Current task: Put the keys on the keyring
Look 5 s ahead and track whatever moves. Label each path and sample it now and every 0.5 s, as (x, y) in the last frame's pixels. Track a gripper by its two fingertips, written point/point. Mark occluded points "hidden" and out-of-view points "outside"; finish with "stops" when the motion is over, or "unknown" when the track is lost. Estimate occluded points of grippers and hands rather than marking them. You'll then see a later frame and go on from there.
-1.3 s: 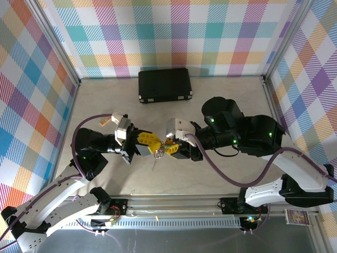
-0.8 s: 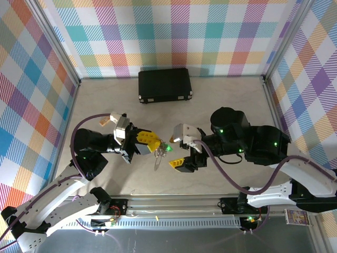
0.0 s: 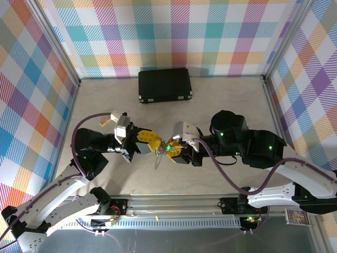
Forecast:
metal keyring plate with rings: (158, 155) (159, 154) (158, 155) (161, 157) (161, 158) (167, 143) (171, 129) (170, 126) (169, 122) (170, 122) (179, 136)
green-headed key: (166, 147) (166, 144) (165, 143) (168, 144) (170, 143) hidden hidden hidden hidden (177, 129) (183, 145)
robot's left gripper: (160, 139)/(160, 139) (160, 139)/(160, 139) (160, 140)/(160, 140) (163, 143)/(163, 143) (162, 144)/(162, 144) (160, 140)/(161, 146) (150, 137)/(161, 154) (147, 133)/(161, 145) (141, 128)/(158, 135) stops
robot's right gripper: (166, 153)/(167, 146) (162, 150)/(163, 144) (163, 145)/(164, 144) (167, 145)/(167, 144) (169, 143)/(169, 142) (164, 135)/(165, 135) (174, 117)/(174, 117) (180, 112)/(180, 112) (172, 108)/(172, 108) (175, 123)/(175, 123) (181, 142)/(181, 142)

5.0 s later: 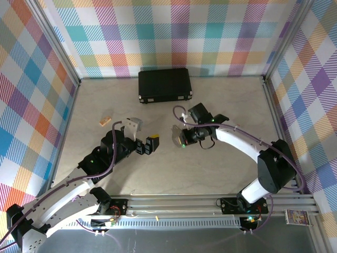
metal keyring plate with rings: (179, 136) (182, 150) (184, 155) stops
green-headed key: (183, 145) (192, 166) (196, 174) stops
robot's left gripper: (140, 127)/(157, 135) (141, 126)/(159, 134) (141, 126)/(159, 134) (138, 124)/(156, 131) (120, 127)/(141, 128) (106, 131)/(127, 129) (97, 134)/(117, 130) (99, 131)/(118, 127) (103, 127)/(121, 125) stops
robot's right gripper: (181, 141)/(181, 141) (190, 162)/(190, 162) (194, 172)/(195, 172) (194, 169)/(200, 168) (199, 150)/(216, 144) (226, 128)/(245, 130) (227, 132)/(246, 133) (225, 130)/(244, 130) (224, 125)/(242, 125) (222, 123)/(240, 123) (223, 121)/(241, 121)

